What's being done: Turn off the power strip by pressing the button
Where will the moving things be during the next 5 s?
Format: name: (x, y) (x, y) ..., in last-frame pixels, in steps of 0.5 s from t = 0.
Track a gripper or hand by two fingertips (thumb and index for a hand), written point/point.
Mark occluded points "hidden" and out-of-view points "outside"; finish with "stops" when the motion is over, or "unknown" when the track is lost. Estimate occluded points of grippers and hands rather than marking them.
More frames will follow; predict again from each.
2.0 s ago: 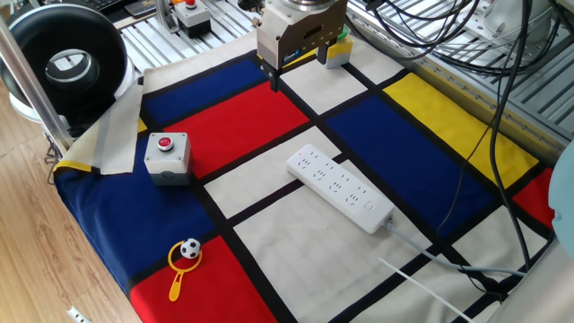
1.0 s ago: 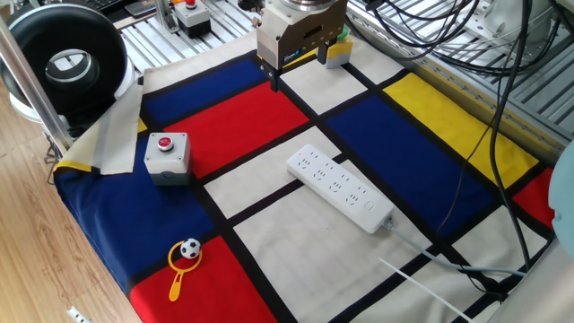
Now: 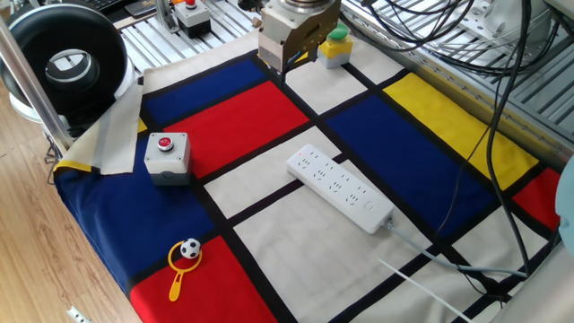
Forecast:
gripper: (297, 73)/(300, 71) (296, 75)/(298, 73) (289, 75)/(291, 73) (287, 74)/(289, 72) (286, 75)/(288, 73) (280, 78)/(282, 76) (277, 80)/(280, 79) (269, 91)/(271, 89) (268, 93)/(271, 92) (272, 90)/(275, 89) (274, 89)/(276, 88)

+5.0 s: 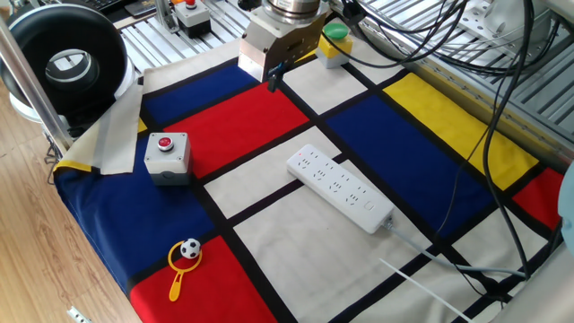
gripper: (273, 89)/(276, 88) (275, 89)/(277, 87) (271, 86)/(274, 84) (272, 87)/(274, 85) (271, 81)/(273, 79) (264, 76)/(266, 74) (272, 85)/(273, 83) (288, 120)/(290, 117) (308, 146)/(309, 144) (319, 156)/(320, 154) (318, 168)/(319, 166)

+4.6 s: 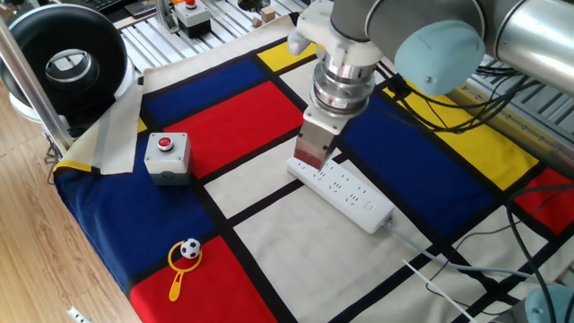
gripper: (321, 159)/(323, 156) (319, 169)/(320, 166) (339, 185)/(340, 182) (360, 207)/(360, 204) (356, 199)/(356, 196) (359, 206)/(359, 203) (362, 206)/(361, 202) (372, 205)/(370, 202) (385, 204)/(382, 201) (378, 195)/(376, 192) (369, 187)/(368, 183)

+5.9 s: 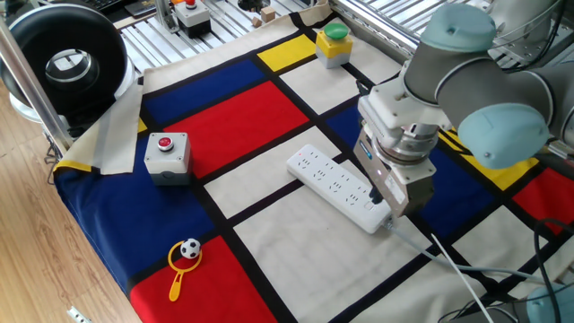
gripper: (373, 199)/(371, 196) (377, 205)/(375, 202) (373, 207)/(371, 204) (372, 207)/(370, 205) (373, 211)/(371, 208) (372, 204)/(370, 202) (365, 189)/(364, 186) (359, 169)/(359, 165) (349, 147)/(350, 144) (347, 137)/(348, 134) (346, 126)/(348, 123)

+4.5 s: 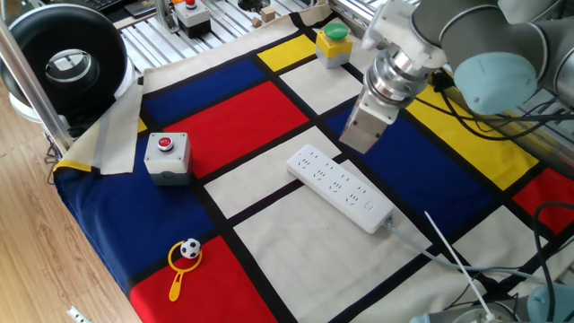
human hand: outside outside outside outside outside outside outside (212, 40)/(215, 54) (295, 77)/(298, 91) (332, 87)/(333, 103) (332, 84)/(332, 102)
gripper: (347, 136)/(349, 133) (345, 125)/(347, 123) (339, 129)/(341, 127) (335, 127)/(337, 125) (337, 121)/(339, 120) (337, 125)/(339, 123) (337, 132)/(339, 130) (339, 127)/(342, 125) (341, 111)/(344, 109) (335, 102)/(338, 100) (326, 99)/(328, 97)

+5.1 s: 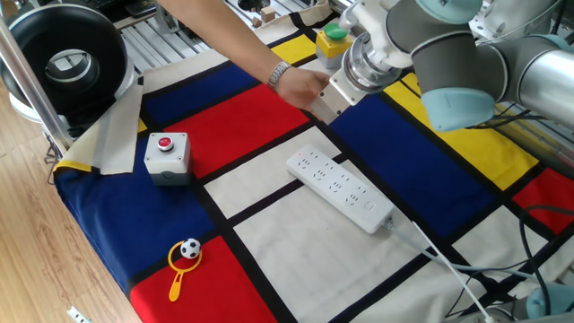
human hand: (332, 84)/(331, 102) (330, 84)/(329, 102) (328, 84)/(331, 104) (326, 85)/(332, 107) (325, 87)/(328, 106) (322, 91)/(323, 107) (322, 92)/(323, 108) (322, 92)/(324, 108) (308, 92)/(311, 107) (266, 78)/(270, 96) (205, 35)/(208, 51)
gripper: (325, 99)/(328, 97) (324, 99)/(326, 97) (322, 100)/(325, 98) (321, 100)/(323, 98) (322, 105)/(324, 103) (318, 108)/(320, 106) (322, 107)/(324, 105) (317, 107)/(319, 105) (323, 115)/(325, 113) (338, 129)/(340, 127) (347, 144)/(349, 142)

